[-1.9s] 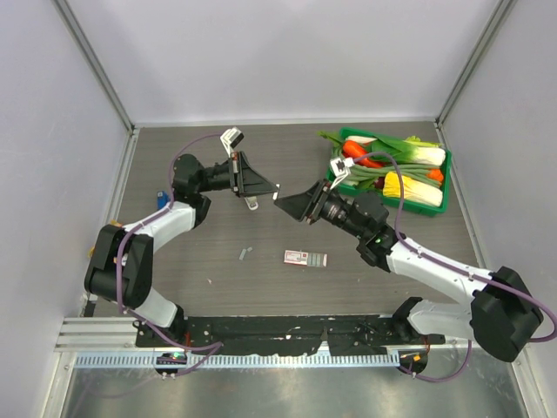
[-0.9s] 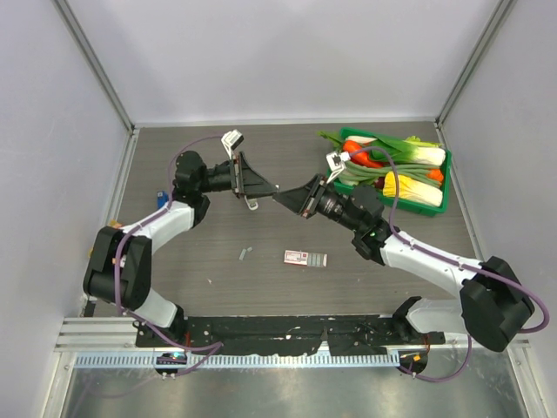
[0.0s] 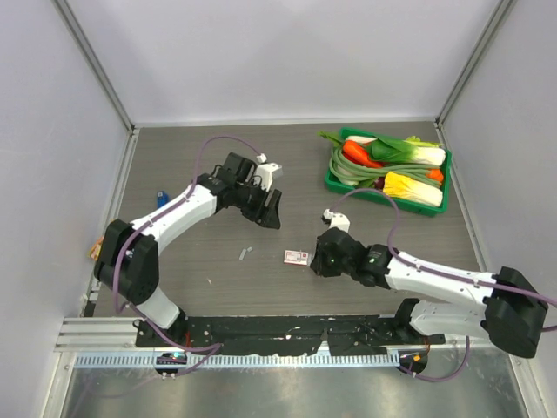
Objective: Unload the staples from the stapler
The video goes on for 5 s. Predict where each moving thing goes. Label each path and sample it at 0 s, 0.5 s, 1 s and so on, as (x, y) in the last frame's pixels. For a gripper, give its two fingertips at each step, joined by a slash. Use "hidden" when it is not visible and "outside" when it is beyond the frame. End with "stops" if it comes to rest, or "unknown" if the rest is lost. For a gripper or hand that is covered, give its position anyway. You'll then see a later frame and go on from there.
robot's left gripper: (267, 218)/(280, 226) (267, 226)/(279, 235) stops
robot's right gripper: (312, 266)/(317, 266) (309, 262)/(313, 262) (309, 264)/(313, 264) (308, 261)/(312, 261) (309, 261)/(313, 261) (308, 261)/(315, 260) (308, 260)/(315, 260) (308, 260)/(315, 259) (305, 259)/(312, 258) (301, 256)/(309, 255) (316, 257)/(320, 257)

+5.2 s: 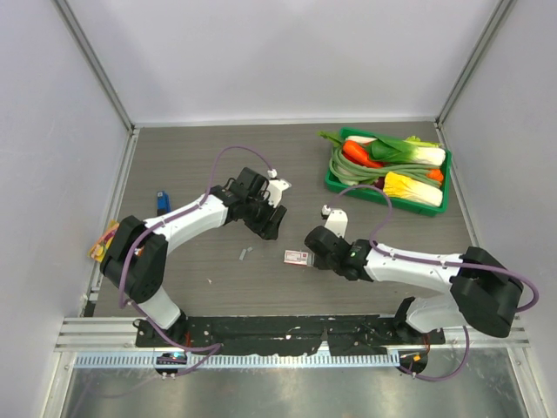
robot's left gripper: (266, 227)/(277, 237) (266, 227)/(277, 237) (266, 227)/(276, 237) (265, 227)/(276, 236) (265, 227)/(276, 237) (265, 227)/(276, 237) (265, 228)/(275, 237) (244, 225)/(256, 236) (232, 243)/(245, 254) (237, 250)/(249, 261) (241, 251)/(246, 256)
robot's right gripper: (316, 257)/(320, 257) (314, 258)/(317, 259) (313, 258)/(315, 258) (312, 258)/(313, 258) (309, 258)/(310, 258) (309, 255)/(311, 255) (310, 252)/(311, 252) (298, 242)/(304, 242) (305, 244)/(311, 243) stops

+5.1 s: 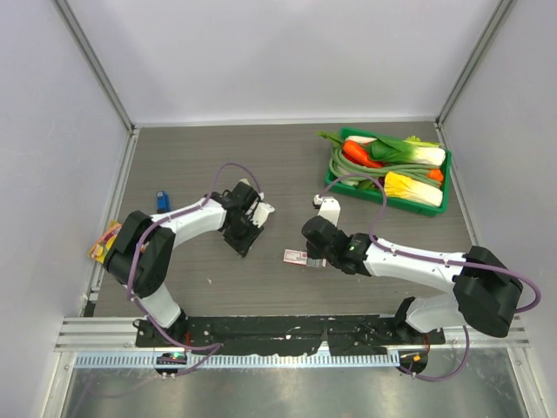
silver staple strip: (242, 253) (254, 233) (266, 214) (280, 216) (281, 217) (282, 216) (281, 215) (284, 220) (300, 233) hidden hidden
robot's left gripper: (242, 252)/(246, 255) (242, 251)/(245, 253) (265, 214)/(267, 215) (280, 214)/(281, 214) (282, 216)/(282, 216) (283, 214)/(283, 214) (283, 214)/(283, 213) (282, 214)/(283, 214) (263, 208)/(274, 213) (255, 220)/(266, 226) (254, 222)/(265, 229)
robot's right gripper: (308, 245)/(311, 244) (308, 245)/(311, 245) (286, 233)/(294, 232) (281, 221)/(289, 218) (287, 210)/(293, 208) (282, 210)/(287, 207) (283, 207)/(285, 206) (284, 210)/(286, 209) (308, 233)/(311, 233) (316, 248)/(321, 248) (314, 250)/(318, 250)

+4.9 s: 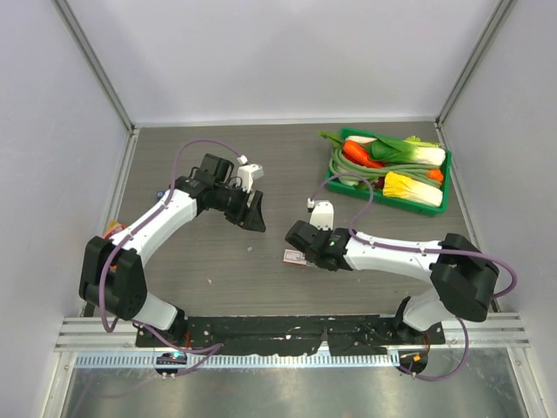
robot's left gripper: (254, 222)/(265, 229) (255, 223)/(266, 230) (255, 223)/(266, 230) (255, 224)/(266, 230) (255, 224)/(266, 231) (255, 225)/(266, 231) (259, 230)/(269, 237) (271, 243)/(279, 254) (266, 248)/(272, 260) (268, 248)/(274, 261) (269, 251)/(275, 263)
robot's right gripper: (313, 249)/(317, 249) (315, 251)/(319, 251) (316, 252)/(320, 252) (316, 253)/(320, 253) (314, 253)/(318, 253) (312, 253)/(320, 253) (314, 249)/(320, 249) (341, 263)/(346, 265) (330, 261)/(334, 263) (326, 260)/(330, 263) (326, 260)/(328, 261)

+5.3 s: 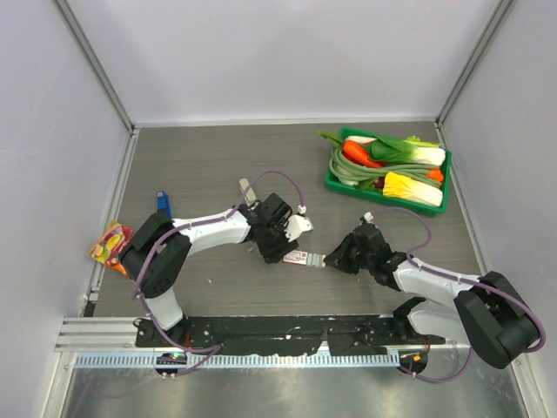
red and white staple box: (305, 258) (303, 258) (298, 256) (294, 255) (292, 254) (295, 256) stops
robot's left gripper: (273, 248)/(279, 261) (276, 248)/(282, 261) (277, 248)/(282, 261) (277, 248)/(282, 261) (276, 248)/(281, 261) (276, 248)/(281, 261) (282, 241)/(285, 255) (286, 248)/(291, 260) (288, 247)/(294, 258) (288, 246)/(294, 258) (249, 192)/(269, 208)
robot's right gripper: (325, 260)/(327, 261) (323, 259)/(325, 261) (318, 256)/(320, 257) (306, 255)/(307, 255) (302, 252)/(307, 254) (306, 258)/(310, 260) (305, 258)/(311, 261) (305, 258)/(311, 261) (309, 262)/(316, 265) (311, 261)/(314, 262) (314, 237)/(334, 242)

